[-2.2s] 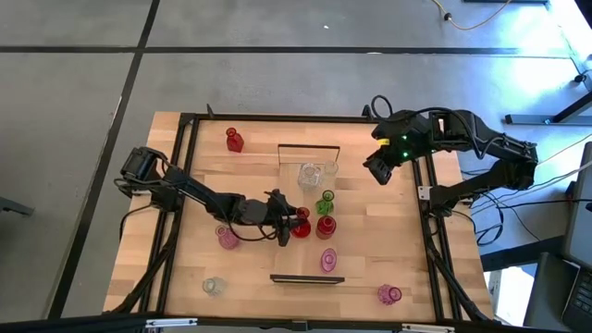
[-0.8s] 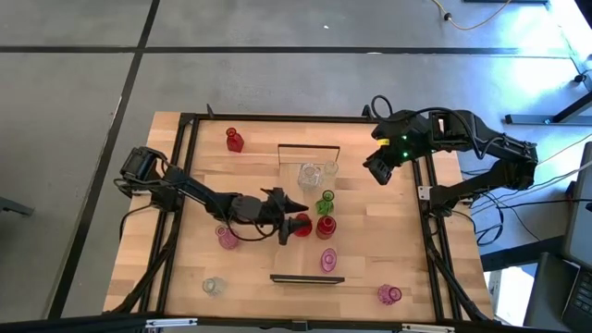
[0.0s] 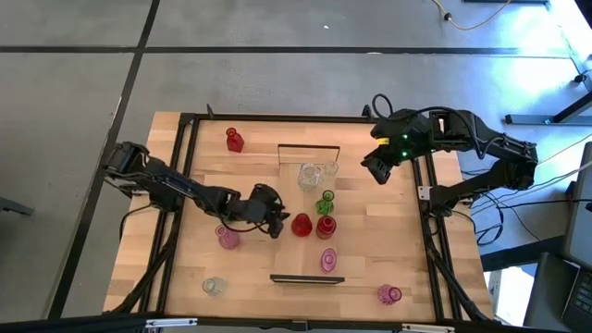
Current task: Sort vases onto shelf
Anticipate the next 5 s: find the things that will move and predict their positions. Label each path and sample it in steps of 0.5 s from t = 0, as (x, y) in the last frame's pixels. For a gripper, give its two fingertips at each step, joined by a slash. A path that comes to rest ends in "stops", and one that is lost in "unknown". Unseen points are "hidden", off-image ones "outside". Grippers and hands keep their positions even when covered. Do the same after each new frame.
robot's left gripper: (286, 208)/(290, 214) (288, 218)/(290, 222) (293, 218)/(295, 222) (295, 219)/(297, 223) (297, 217)/(299, 221) (299, 216)/(300, 220) (296, 214)/(298, 218) (271, 180)/(273, 183) (234, 134)/(238, 137) (229, 117)/(232, 118) (219, 99)/(226, 102)
robot's right gripper: (361, 163)/(364, 160) (361, 163)/(364, 160) (361, 163)/(364, 160) (361, 162)/(364, 159) (361, 162)/(364, 159) (361, 162)/(364, 159) (361, 161)/(364, 158) (358, 145)/(361, 142) (332, 133)/(336, 130) (340, 115)/(343, 112) (347, 127)/(350, 124)

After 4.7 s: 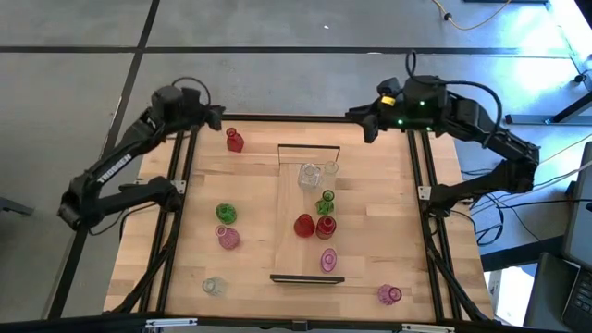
square red glass vase: (234, 142) (234, 142) (234, 142) (234, 142) (234, 142) (239, 154) (248, 179) (268, 203) (280, 218) (282, 220) (284, 223)
robot's left gripper: (222, 107)/(225, 108) (220, 120)/(230, 123) (221, 125)/(230, 130) (224, 128)/(233, 132) (227, 134)/(231, 136) (229, 143)/(229, 144) (243, 170)/(244, 170) (271, 203)/(272, 203) (274, 220)/(275, 220) (275, 219)/(278, 220) (280, 218)/(283, 218)
robot's right gripper: (345, 114)/(348, 112) (348, 127)/(350, 123) (348, 126)/(351, 123) (348, 125)/(351, 122) (351, 126)/(354, 123) (353, 128)/(356, 125) (354, 130)/(357, 126) (364, 129)/(368, 127) (368, 133)/(372, 129) (378, 132)/(382, 129) (379, 131)/(383, 128)

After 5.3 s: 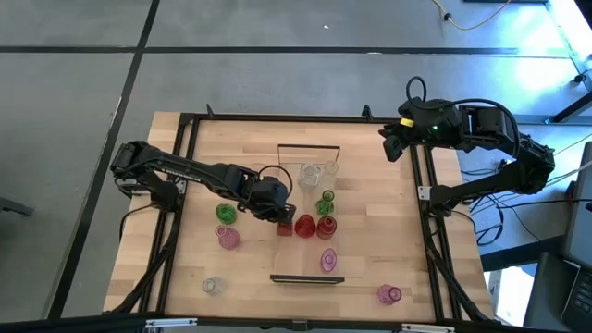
robot's left gripper: (278, 218)/(281, 219) (282, 219)/(284, 219) (282, 218)/(284, 219) (285, 213)/(287, 214) (238, 198)/(241, 200) (219, 204)/(222, 206) (219, 203)/(224, 206) (219, 208)/(225, 211) (220, 211)/(225, 213) (219, 214)/(225, 216) (220, 216)/(226, 218)

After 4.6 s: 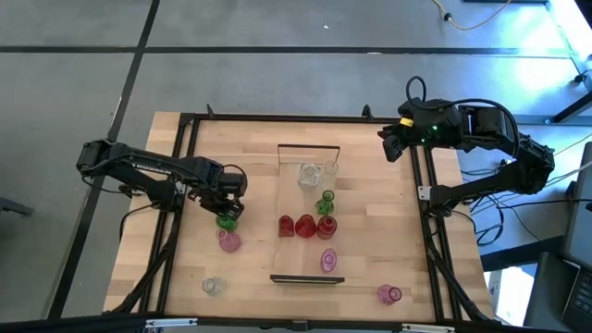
round green glass vase: (227, 221) (227, 221) (226, 220) (228, 220) (241, 205) (279, 194) (288, 198) (293, 200) (296, 201) stops
robot's left gripper: (219, 214)/(225, 216) (219, 217)/(225, 220) (218, 217)/(223, 219) (221, 219)/(222, 219) (237, 203)/(237, 203) (274, 189)/(275, 189) (288, 195)/(288, 195) (296, 193)/(298, 195) stops

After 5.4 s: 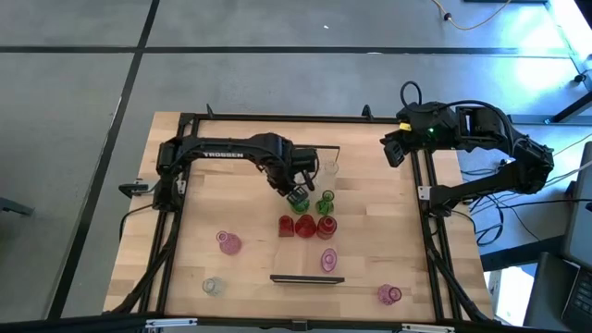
robot's left gripper: (285, 191)/(287, 192) (287, 198)/(287, 198) (298, 201)/(298, 201) (298, 201)/(298, 201) (299, 201)/(299, 201) (277, 186)/(277, 186) (242, 190)/(242, 190) (223, 219)/(223, 219) (221, 222)/(222, 223) (214, 226)/(221, 231) (207, 234)/(215, 238)
robot's right gripper: (381, 141)/(384, 138) (381, 141)/(384, 137) (381, 141)/(384, 137) (381, 141)/(384, 137) (381, 141)/(384, 138) (380, 140)/(384, 137) (365, 128)/(369, 125) (356, 127)/(359, 124) (355, 133)/(357, 130) stops

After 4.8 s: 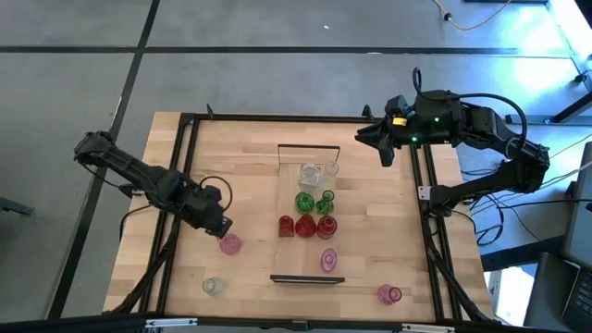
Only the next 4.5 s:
round pink glass vase: (229, 243) (229, 243) (229, 243) (231, 244) (239, 247) (263, 251) (280, 251) (292, 254) (301, 257) (306, 260)
robot's left gripper: (211, 228)/(219, 232) (212, 233)/(220, 236) (217, 233)/(225, 235) (222, 235)/(223, 235) (233, 242)/(233, 242) (254, 241)/(255, 241) (269, 244)/(270, 245) (283, 244)/(283, 245) (295, 252)/(295, 252) (297, 249)/(298, 250)
robot's right gripper: (355, 137)/(357, 133) (355, 140)/(357, 136) (355, 142)/(357, 138) (355, 143)/(357, 139) (355, 143)/(357, 139) (355, 144)/(357, 140) (357, 147)/(358, 143) (357, 149)/(359, 145) stops

